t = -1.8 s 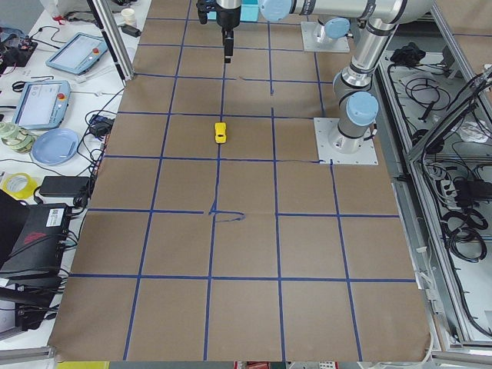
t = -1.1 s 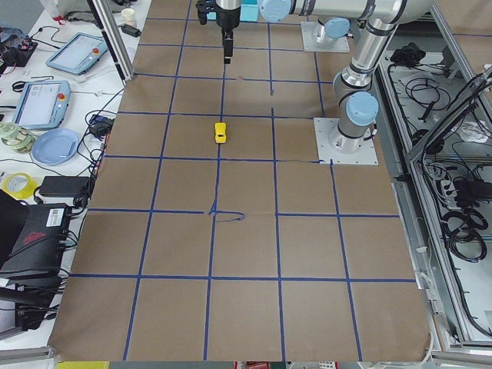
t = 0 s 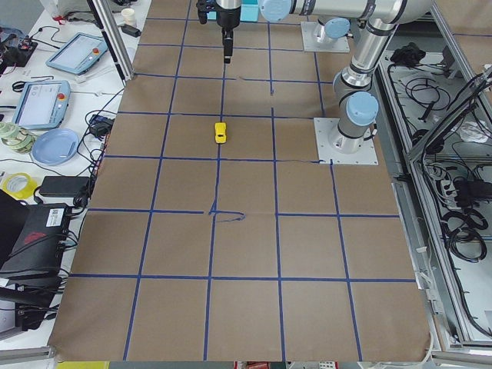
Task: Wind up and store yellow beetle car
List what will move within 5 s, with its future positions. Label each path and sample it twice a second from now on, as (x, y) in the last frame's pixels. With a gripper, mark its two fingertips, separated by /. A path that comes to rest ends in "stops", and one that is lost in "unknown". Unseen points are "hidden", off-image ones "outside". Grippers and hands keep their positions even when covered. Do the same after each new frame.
robot's left gripper: (227, 63)/(226, 48) (227, 63)/(226, 47) (227, 64)/(226, 48) (225, 64)/(226, 49) (223, 66)/(230, 51) (215, 85)/(233, 76) (210, 106)/(228, 104) (208, 117)/(228, 117) (208, 127)/(228, 126) (212, 132)/(228, 131) (216, 134)/(225, 133)

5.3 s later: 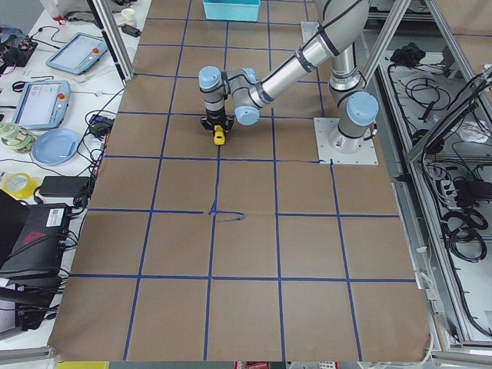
yellow toy beetle car: (219, 135) (218, 142) (219, 145) (219, 148) (220, 150) hidden hidden hidden hidden hidden hidden
robot's left gripper: (216, 135)/(225, 135) (215, 142)/(225, 142) (215, 148)/(225, 147) (216, 149)/(225, 148) (216, 151)/(225, 150) (211, 151)/(229, 148) (209, 150)/(229, 147) (209, 149)/(228, 147) (206, 142)/(225, 137) (201, 105)/(216, 95) (211, 70)/(218, 55)
robot's right gripper: outside outside outside outside outside outside outside outside outside outside (225, 10)/(215, 0)

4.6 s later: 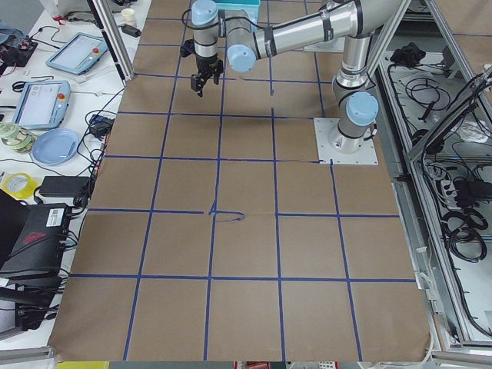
robot's left gripper: (201, 98)/(216, 87) (213, 66)/(220, 51) (223, 56)/(223, 40) (225, 57)/(224, 40) stops
robot's right gripper: outside (224, 12)/(212, 4) (221, 29)/(205, 25) (221, 46)/(205, 46) (221, 52)/(205, 52) (225, 55)/(210, 56) (221, 56)/(212, 56) (210, 34)/(202, 34) outside outside outside

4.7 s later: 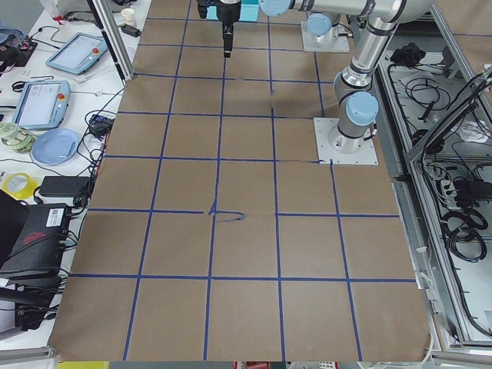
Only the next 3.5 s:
robot's right gripper: outside outside (233, 5)/(226, 5) outside outside outside outside outside

